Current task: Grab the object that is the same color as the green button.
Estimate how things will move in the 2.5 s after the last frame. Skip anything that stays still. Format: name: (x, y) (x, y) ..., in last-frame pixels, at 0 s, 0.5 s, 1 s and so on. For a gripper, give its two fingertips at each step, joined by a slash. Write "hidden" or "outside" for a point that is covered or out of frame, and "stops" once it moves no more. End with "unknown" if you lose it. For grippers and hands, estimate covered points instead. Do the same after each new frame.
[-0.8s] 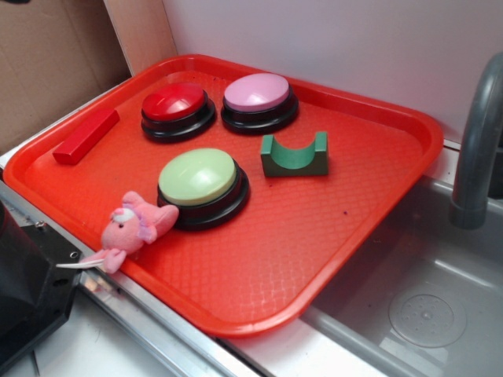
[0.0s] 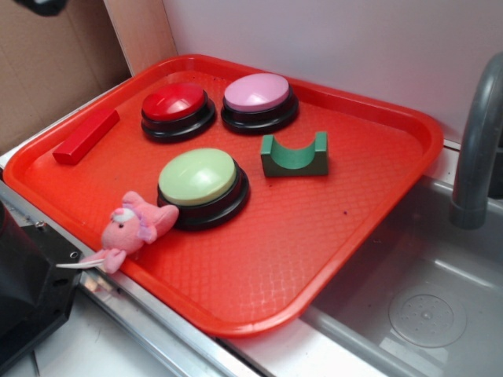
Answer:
robot's right gripper: outside/(58, 13) (134, 9)/(153, 38) (260, 70)/(265, 108) (322, 121)/(320, 161) (335, 140)/(333, 178) (340, 154)/(337, 184)

